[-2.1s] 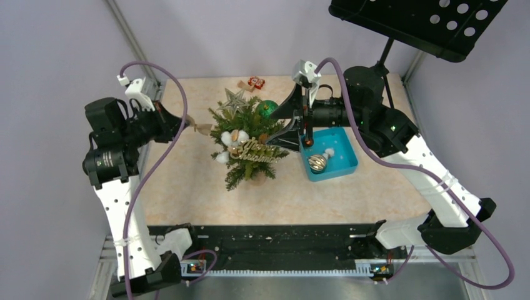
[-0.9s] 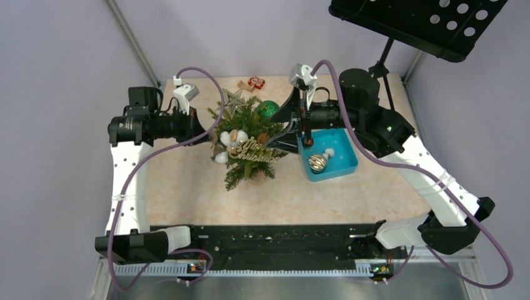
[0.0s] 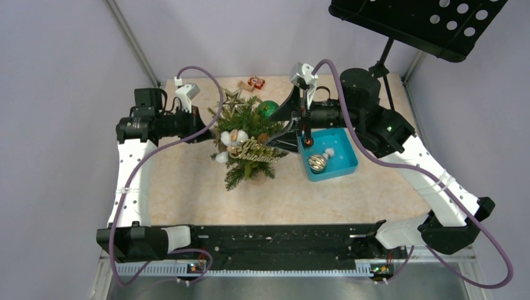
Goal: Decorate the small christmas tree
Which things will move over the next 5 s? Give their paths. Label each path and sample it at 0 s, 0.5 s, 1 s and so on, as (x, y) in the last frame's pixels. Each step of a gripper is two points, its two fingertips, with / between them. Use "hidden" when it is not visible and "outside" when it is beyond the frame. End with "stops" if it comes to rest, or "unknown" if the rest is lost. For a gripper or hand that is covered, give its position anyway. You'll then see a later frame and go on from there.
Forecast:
robot's left gripper: (214, 134)/(214, 134) (213, 134)/(216, 135) (208, 132)/(217, 136) (205, 132)/(216, 136) (204, 133)/(221, 140) (202, 133)/(220, 140) (202, 131)/(219, 135) (205, 131)/(221, 136) (207, 134)/(216, 137) (210, 137)/(210, 137) (208, 123)/(208, 123)

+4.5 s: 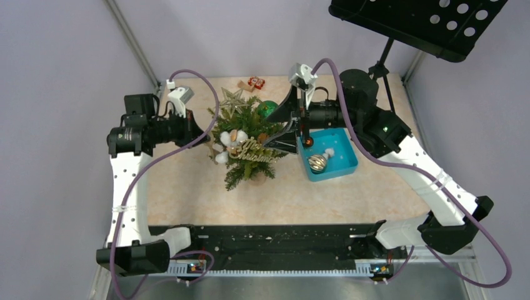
tan burlap bow: (214, 147) (215, 142) (216, 137) (217, 135) (218, 133) (218, 132) (217, 132) stops
robot's left gripper: (209, 137)/(209, 137) (209, 122)/(209, 122) (213, 124)/(213, 124) (215, 125)/(215, 125) (216, 123)/(216, 123) (215, 123)/(217, 125) (211, 123)/(218, 128) (209, 123)/(219, 129) (203, 118)/(216, 126) (196, 118)/(210, 128) (157, 140)/(185, 138)
robot's right gripper: (263, 143)/(265, 122) (263, 143)/(266, 121) (263, 143)/(266, 120) (263, 141)/(265, 119) (263, 141)/(265, 119) (262, 140)/(264, 117) (262, 141)/(263, 118) (262, 142)/(264, 119) (263, 142)/(264, 119) (268, 121)/(277, 102) (337, 104)/(359, 106)

